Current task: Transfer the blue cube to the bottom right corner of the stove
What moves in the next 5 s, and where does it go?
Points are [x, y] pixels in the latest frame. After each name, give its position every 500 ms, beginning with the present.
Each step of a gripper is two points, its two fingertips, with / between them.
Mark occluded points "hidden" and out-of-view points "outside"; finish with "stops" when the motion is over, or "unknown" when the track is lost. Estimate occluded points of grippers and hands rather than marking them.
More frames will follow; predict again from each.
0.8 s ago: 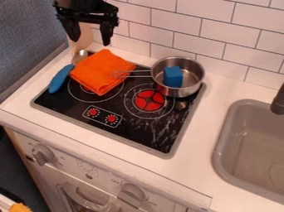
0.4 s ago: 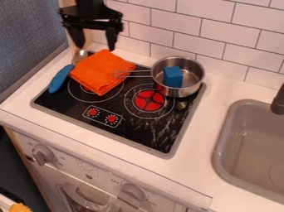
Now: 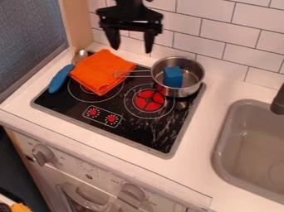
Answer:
blue cube: [173, 77] [173, 77] [173, 77] [173, 77] [172, 77] [170, 77] [169, 76] [175, 64] [178, 46] [166, 87] [158, 115]
black robot gripper: [115, 50]/[148, 53] [141, 58]/[173, 63] [162, 68]/[193, 73] [163, 73]/[194, 80] [158, 78]/[186, 84] [156, 81]/[180, 86] [156, 81]/[178, 86] [162, 69]/[185, 73] [165, 53]/[188, 58] [152, 92]/[176, 102] [143, 120]/[167, 132]

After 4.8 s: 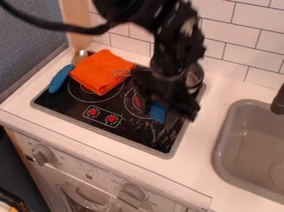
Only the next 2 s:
blue cube: [159, 111] [157, 120] [155, 130] [154, 133] [154, 133]
black robot gripper: [145, 116]/[168, 128] [140, 125]/[166, 139] [135, 134]/[163, 151] [137, 126]/[167, 144] [143, 107]/[173, 126]

